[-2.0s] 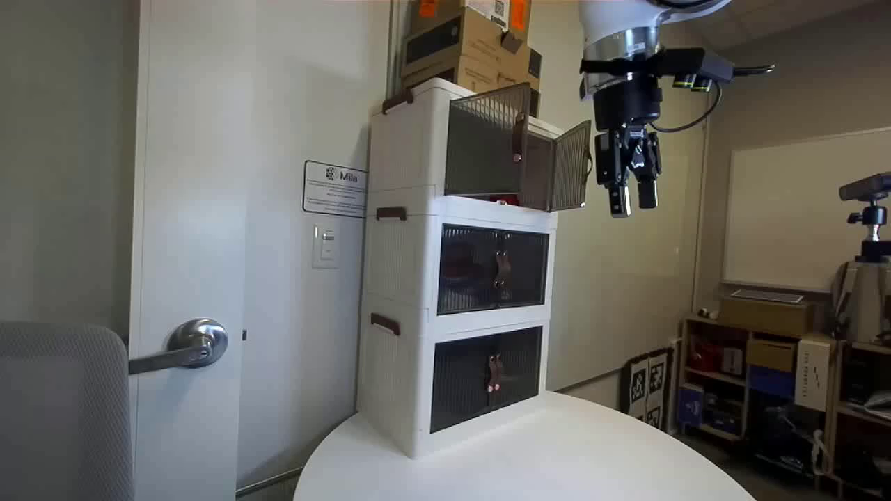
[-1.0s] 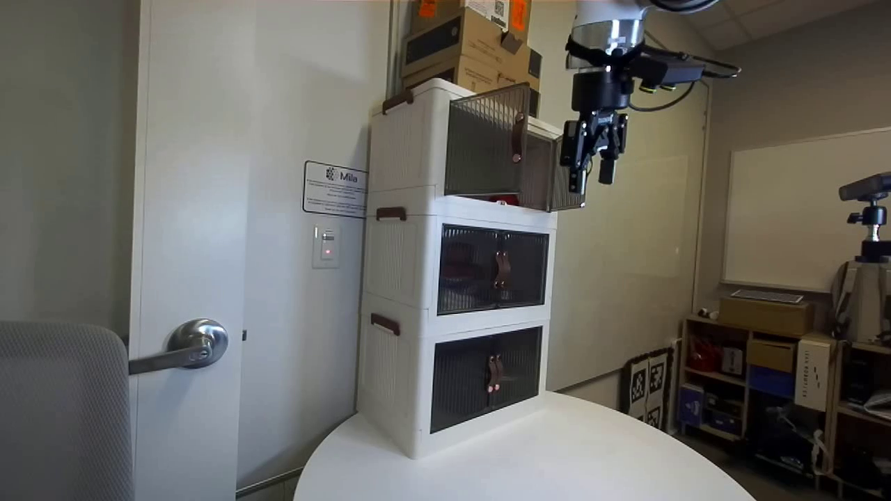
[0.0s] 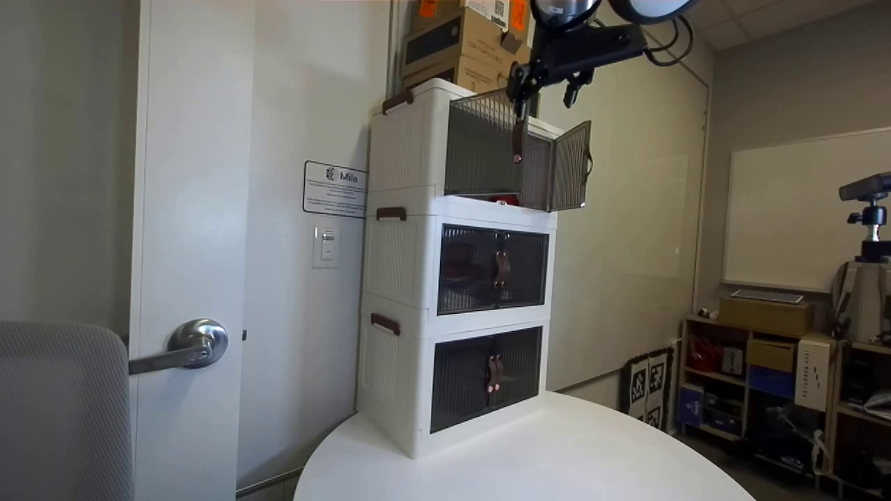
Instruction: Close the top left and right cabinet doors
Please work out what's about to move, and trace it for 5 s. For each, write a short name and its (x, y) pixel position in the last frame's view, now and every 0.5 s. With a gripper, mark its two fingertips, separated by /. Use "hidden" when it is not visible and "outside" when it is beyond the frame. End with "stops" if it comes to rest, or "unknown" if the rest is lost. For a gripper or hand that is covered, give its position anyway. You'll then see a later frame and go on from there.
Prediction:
gripper: (564, 105)/(521, 116) (549, 88)/(506, 98) (565, 104)/(524, 115) (574, 113)/(536, 123) (558, 107)/(522, 114) (536, 106)/(501, 112) (533, 103)/(499, 111) (529, 87)/(494, 86) (533, 120)/(500, 115) (538, 151)/(505, 153) (539, 116)/(507, 120)

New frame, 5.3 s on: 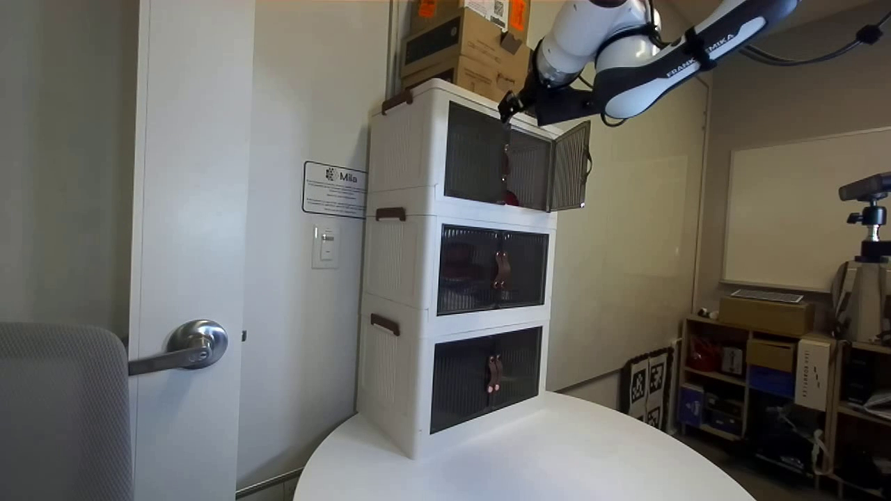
smoky ribbed cabinet door: (569, 168) (569, 168) (569, 168) (569, 168) (569, 168) (569, 168) (569, 168) (569, 168) (568, 168) (560, 167) (546, 167)
gripper: (536, 115)/(504, 122) (524, 131)/(494, 141) (524, 129)/(493, 134) (524, 150)/(493, 149) (571, 157)/(540, 149) (683, 110)/(651, 106) (690, 118)/(663, 117) (640, 131)/(619, 135) (604, 132)/(587, 139) (565, 137)/(554, 143) (547, 127)/(533, 136)

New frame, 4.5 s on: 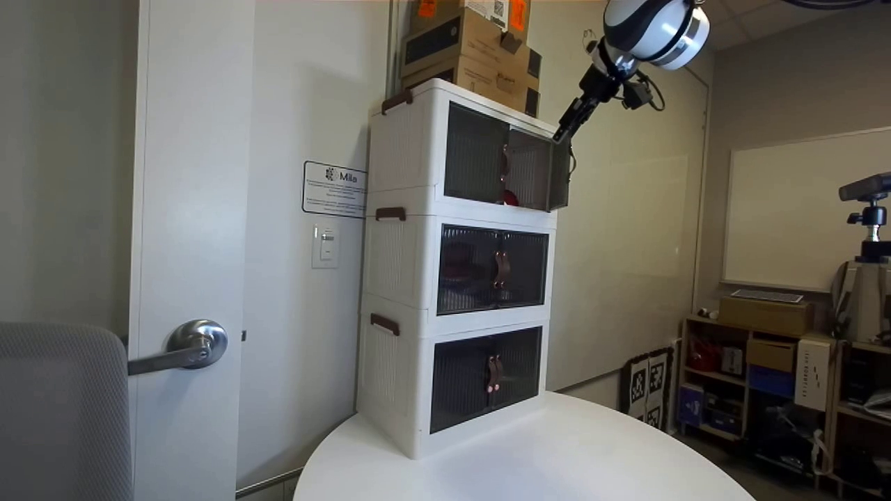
smoky ribbed cabinet door: (561, 167) (547, 167) (544, 168) (542, 168) (542, 168) (542, 168) (542, 168) (538, 169) (533, 170) stops
gripper: (568, 136)/(556, 143) (548, 129)/(534, 137) (547, 116)/(528, 128) (519, 116)/(502, 120) (537, 140)/(527, 138) (581, 154)/(570, 152) (560, 153)/(543, 156) (533, 159)/(514, 163) (524, 151)/(505, 155) (523, 151)/(503, 154) (525, 166)/(505, 166)

